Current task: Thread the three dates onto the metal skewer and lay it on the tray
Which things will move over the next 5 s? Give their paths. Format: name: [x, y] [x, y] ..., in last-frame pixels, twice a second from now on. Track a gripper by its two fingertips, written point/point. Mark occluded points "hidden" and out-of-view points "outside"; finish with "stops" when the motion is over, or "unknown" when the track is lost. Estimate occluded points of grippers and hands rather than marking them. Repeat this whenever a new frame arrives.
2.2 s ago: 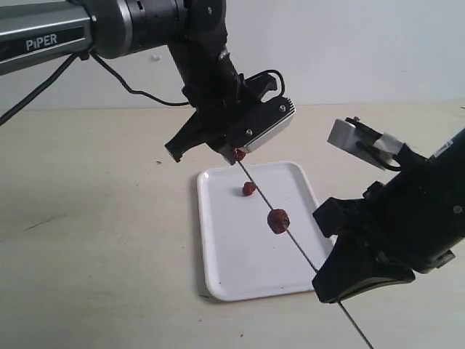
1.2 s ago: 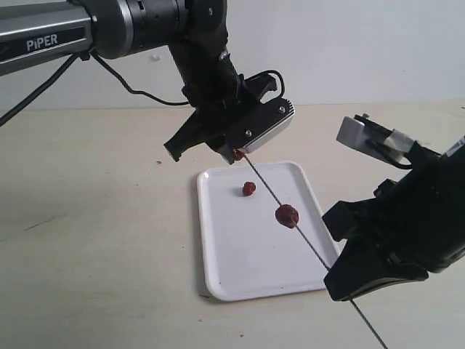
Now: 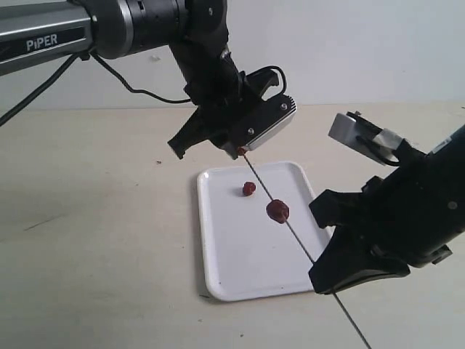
thin metal skewer: [305, 248] [300, 242] [291, 221] [279, 190] [275, 177] [275, 175] [276, 175] [277, 172] [279, 165] [283, 159] [291, 160]
dark red date: [278, 211] [275, 205] [268, 189] [258, 167] [258, 158] [260, 158] [262, 159] [262, 154] [266, 149] [273, 148] [285, 154]
dark red date: [240, 150] [242, 149] [242, 147] [243, 145] [248, 145] [255, 146] [261, 145] [260, 142] [261, 135] [265, 130] [273, 134]
robot's left gripper: [250, 143]/[233, 156] [251, 143]/[234, 156] [251, 141]/[234, 154] [255, 139]/[238, 153] [263, 141]/[246, 155] [270, 143]/[254, 158] [272, 146]/[257, 162] [274, 148]/[262, 161] [277, 131]/[262, 148] [284, 127]/[262, 155] [285, 109]/[266, 140]
robot's right gripper: [310, 287]/[312, 288] [306, 274]/[308, 274] [298, 271]/[299, 271] [283, 214]/[284, 214] [281, 201]/[283, 202] [282, 202]/[284, 203] [282, 203]/[284, 203] [282, 201]/[284, 202] [282, 188]/[283, 189] [285, 179]/[287, 179] [286, 173]/[288, 173]

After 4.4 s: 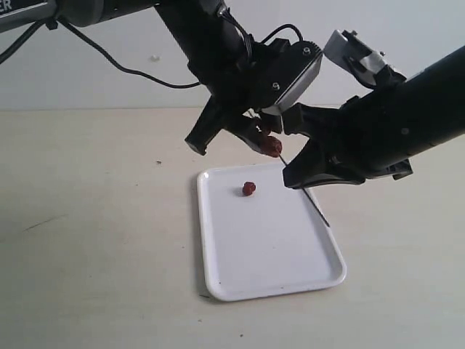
thin metal skewer: [282, 159] [290, 160] [297, 161] [322, 160] [378, 164] [388, 167] [384, 165] [383, 167] [383, 171] [385, 172] [388, 173]
dark red date: [271, 146] [283, 153] [294, 160] [322, 162] [377, 164] [388, 170] [386, 169] [386, 173] [387, 178] [390, 179] [394, 180]
dark red date: [263, 129] [271, 133] [279, 138] [303, 139] [354, 141] [362, 144] [357, 143] [356, 148] [356, 153] [358, 155] [362, 156]
robot's left gripper: [281, 130]/[263, 152] [287, 114]/[267, 145] [283, 84]/[267, 118] [205, 14]/[216, 43] [173, 48]/[191, 74] [211, 144]/[237, 156] [249, 145]/[251, 171] [252, 144]/[238, 169] [252, 176]/[237, 199] [263, 168]/[251, 192] [261, 178]/[248, 201]
robot's right gripper: [285, 181]/[286, 181] [286, 173]/[288, 174] [296, 177]/[298, 177] [330, 193]/[332, 193] [405, 190]/[406, 190] [410, 203]/[412, 203] [408, 197]/[410, 197] [410, 202]/[412, 201] [412, 206]/[414, 206] [417, 211]/[419, 210] [422, 210]/[424, 210]

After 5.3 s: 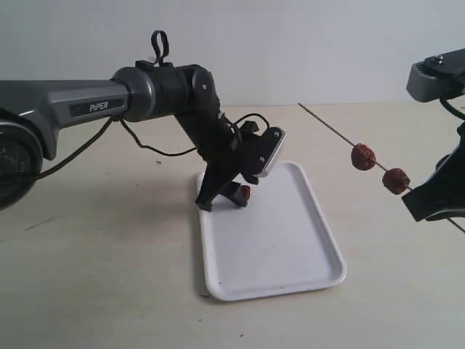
thin metal skewer: [389, 173] [389, 173] [390, 181] [392, 215] [357, 237] [359, 223] [355, 227] [357, 227] [353, 223] [352, 229] [336, 214]
dark red date: [396, 181] [396, 181] [398, 189] [403, 225] [365, 246] [363, 229] [359, 233] [359, 231] [356, 226] [352, 232] [333, 214]
dark red date: [363, 157] [363, 157] [364, 165] [365, 202] [323, 222] [322, 204] [320, 209] [322, 209] [318, 205] [315, 209] [299, 194]
small dark red date: [244, 193] [244, 193] [244, 191] [245, 169] [239, 156] [239, 157] [242, 157] [242, 157] [243, 157] [243, 157] [238, 153]
robot's left gripper: [257, 182]/[245, 205] [254, 185]/[242, 207] [251, 191]/[246, 201] [253, 175]/[249, 184] [246, 154]/[237, 163] [246, 155]/[237, 163] [249, 155]/[240, 163] [249, 155]/[240, 163] [249, 155]/[240, 163] [250, 156]/[241, 164] [247, 151]/[238, 159]
robot's right gripper: [423, 210]/[425, 210] [423, 210]/[425, 209] [424, 211]/[426, 210] [437, 238]/[439, 237] [402, 279]/[404, 278] [395, 262]/[396, 261] [390, 264]/[391, 264] [394, 264]/[395, 263] [383, 252]/[384, 251] [383, 263]/[384, 262] [359, 241]/[360, 241]

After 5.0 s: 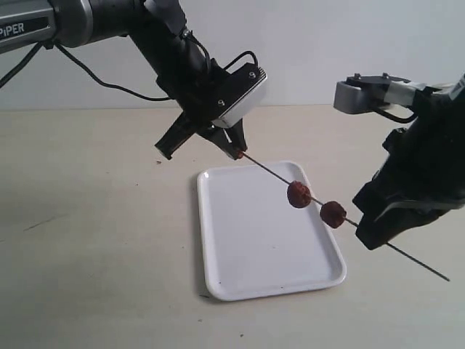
thin metal skewer: [336, 214] [305, 180] [294, 171] [292, 167] [299, 164] [291, 164] [264, 196] [261, 214] [265, 216] stops
dark red date: [333, 214] [302, 180] [291, 171] [288, 167] [296, 165] [291, 167] [265, 200] [263, 220] [267, 221] stops
dark red date: [299, 194] [274, 167] [267, 161] [267, 159] [278, 158] [277, 157] [257, 185] [256, 204] [259, 205] stops
small dark red date: [238, 153] [245, 153] [251, 153] [256, 153] [267, 152] [270, 150] [253, 178] [253, 196] [256, 197] stops
robot's left gripper: [247, 151]/[238, 159] [253, 150]/[245, 159] [261, 151]/[253, 160] [265, 150]/[255, 162] [273, 129]/[257, 163] [212, 98]/[215, 102] [178, 28]/[179, 28] [172, 5]/[173, 5] [173, 1]/[173, 2] outside [122, 44]/[123, 44]
robot's right gripper: [359, 241]/[360, 241] [324, 200]/[326, 199] [308, 182]/[310, 182] [309, 181]/[310, 181] [323, 181]/[325, 180] [301, 190]/[303, 190] [267, 226]/[269, 226] [262, 241]/[266, 241] [252, 245]/[281, 246] [268, 220]/[282, 221] [363, 222]/[364, 222]

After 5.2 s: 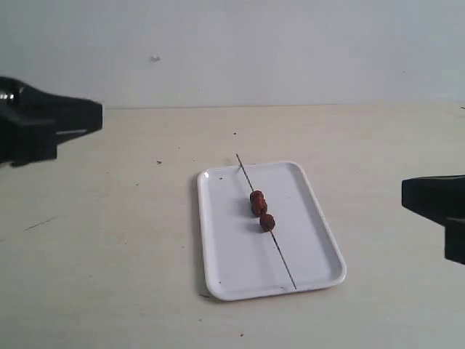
robot's left gripper: [99, 118]/[99, 119] [91, 154]/[92, 154] [54, 138]/[55, 138] outside outside outside stops
robot's right gripper: [400, 192]/[401, 192] [412, 185]/[412, 185] [412, 186]/[413, 186] [412, 186]/[413, 186] [412, 186]/[413, 186] [412, 186]/[413, 186] [423, 179]/[424, 179] outside outside outside outside

